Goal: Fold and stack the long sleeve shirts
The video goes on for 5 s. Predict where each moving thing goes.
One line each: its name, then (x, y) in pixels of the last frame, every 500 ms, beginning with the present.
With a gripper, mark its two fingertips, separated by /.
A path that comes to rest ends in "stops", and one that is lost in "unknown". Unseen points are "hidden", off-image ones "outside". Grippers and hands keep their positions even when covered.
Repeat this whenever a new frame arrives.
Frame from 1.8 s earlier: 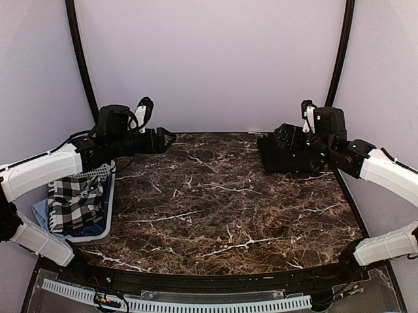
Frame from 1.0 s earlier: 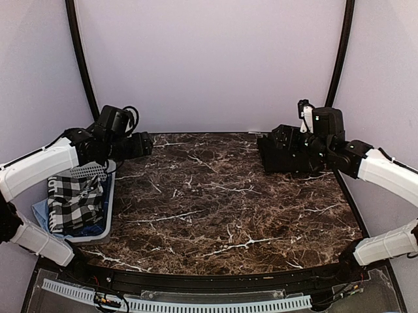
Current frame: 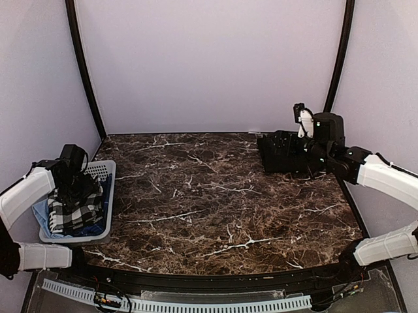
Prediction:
black and white checked shirt: (75, 205) (76, 207) (76, 205) (89, 189) (221, 143) (246, 173) (242, 190) (239, 201) stops
robot's left gripper: (75, 204)/(93, 190) (88, 200)/(107, 188) (87, 198)/(97, 192) (117, 149)/(118, 148) (231, 69)/(232, 69) (194, 86)/(194, 86) (178, 148)/(191, 143) (173, 180)/(187, 174) (193, 207)/(204, 199) (202, 206)/(205, 204) (196, 195)/(197, 195)
robot's right gripper: (267, 137)/(290, 137) (269, 136)/(292, 136) (270, 136)/(293, 137) (271, 135)/(294, 135) (273, 130)/(297, 130) (276, 127)/(300, 128) (263, 150)/(285, 147) (249, 171)/(267, 165) (243, 169)/(260, 163) (238, 173)/(255, 167) (234, 177)/(251, 170)

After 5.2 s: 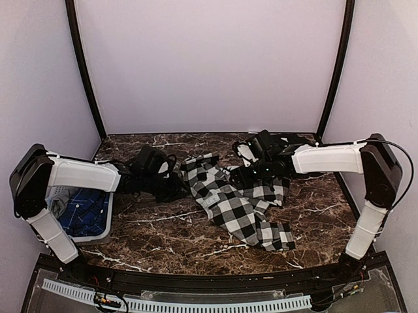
black and white checked shirt: (239, 201) (239, 201) (238, 201) (229, 201) (219, 199) (216, 197) (211, 188) (205, 131) (212, 108) (219, 146) (215, 220)
robot's left gripper: (187, 195)/(191, 193) (197, 207)/(206, 198) (203, 199)/(204, 199) (173, 190)/(173, 190) (158, 191)/(158, 191) (160, 180)/(161, 180) (156, 160)/(156, 160) (141, 97)/(141, 97) (107, 33)/(107, 33) (134, 67)/(135, 67) (154, 165)/(154, 165)
robot's right gripper: (230, 181)/(247, 173) (231, 181)/(248, 173) (231, 181)/(248, 172) (225, 179)/(242, 171) (212, 178)/(226, 172) (209, 180)/(214, 179) (216, 163)/(216, 163) (260, 77)/(260, 77) (312, 25)/(312, 25) (283, 53)/(283, 53) (266, 163)/(266, 163)

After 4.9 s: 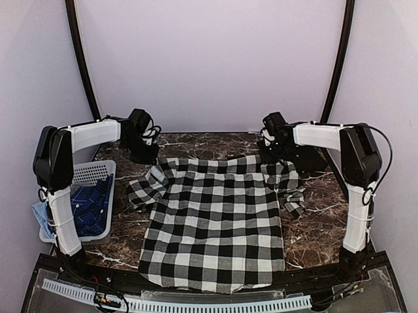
black and white checked shirt: (216, 220) (214, 223) (214, 222) (214, 222) (214, 217) (214, 211) (212, 205) stops
robot's left gripper: (155, 162)/(155, 162) (152, 165)/(153, 165) (142, 169)/(152, 169) (170, 155)/(180, 154) (183, 178)/(191, 177) (184, 172)/(192, 170) (182, 162)/(190, 159) (146, 161)/(156, 156) (132, 181)/(142, 175) (132, 186)/(142, 180) (134, 183)/(139, 180)
robot's right gripper: (266, 159)/(266, 159) (262, 165)/(262, 165) (258, 171)/(271, 168) (239, 148)/(252, 147) (229, 173)/(238, 172) (228, 156)/(237, 157) (225, 151)/(236, 152) (220, 125)/(233, 125) (226, 125)/(242, 124) (240, 129)/(256, 129) (247, 126)/(264, 127)

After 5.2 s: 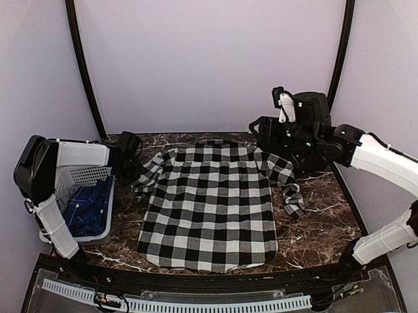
robot's left gripper: (136, 177)/(136, 177) (137, 152)/(138, 152) (149, 147)/(153, 145) (131, 181)/(143, 175) (131, 191)/(143, 185) (136, 178)/(136, 178) (159, 156)/(159, 155) (197, 177)/(202, 179) (190, 172)/(202, 172) (189, 185)/(200, 185) (190, 187)/(199, 186)
robot's right gripper: (249, 126)/(266, 127) (251, 129)/(268, 129) (248, 134)/(265, 135) (245, 140)/(262, 141) (246, 151)/(263, 151) (247, 153)/(264, 154) (248, 152)/(266, 153) (250, 151)/(268, 152) (250, 152)/(268, 154) (251, 156)/(269, 157) (251, 159)/(269, 160)

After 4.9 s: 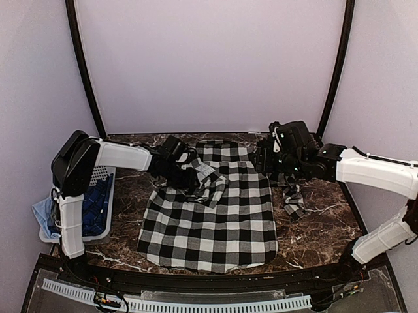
robot's left gripper: (190, 186)/(199, 186) (197, 187)/(198, 187) (206, 180)/(206, 180) (222, 183)/(222, 183) (230, 194)/(235, 193) (233, 196)/(237, 194) (229, 198)/(231, 197) (181, 192)/(186, 191) (138, 221)/(146, 220) (134, 240)/(142, 240) (141, 243)/(143, 243)
robot's right gripper: (251, 159)/(269, 160) (250, 159)/(268, 160) (241, 165)/(259, 166) (230, 173)/(246, 177) (238, 185)/(254, 190) (241, 186)/(257, 192) (239, 197)/(252, 202) (246, 199)/(247, 199) (233, 153)/(233, 153) (228, 123)/(228, 123) (221, 102)/(221, 102)

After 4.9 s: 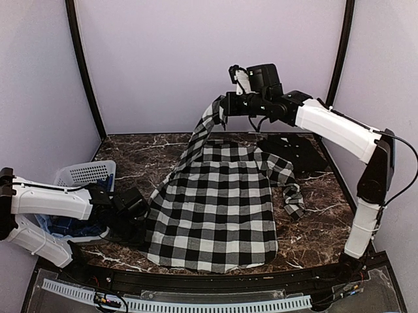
black and white checked shirt: (218, 202) (219, 201) (222, 199) (230, 198) (231, 199) (232, 200) (232, 203) (231, 204) stops
robot's left gripper: (139, 244)/(144, 243) (143, 231)/(143, 231) (158, 221)/(159, 221) (191, 231)/(191, 231) (202, 237)/(202, 237) (204, 241)/(204, 242) (206, 234)/(214, 238) (190, 190)/(198, 190) (202, 184)/(208, 183) (202, 179)/(207, 178) (179, 173)/(186, 170)
robot's right gripper: (221, 104)/(221, 104) (217, 97)/(217, 97) (226, 90)/(226, 90) (250, 96)/(250, 96) (257, 104)/(257, 104) (266, 110)/(266, 110) (263, 121)/(263, 121) (252, 135)/(252, 135) (233, 151)/(233, 151) (228, 163)/(228, 163) (203, 197)/(203, 197)

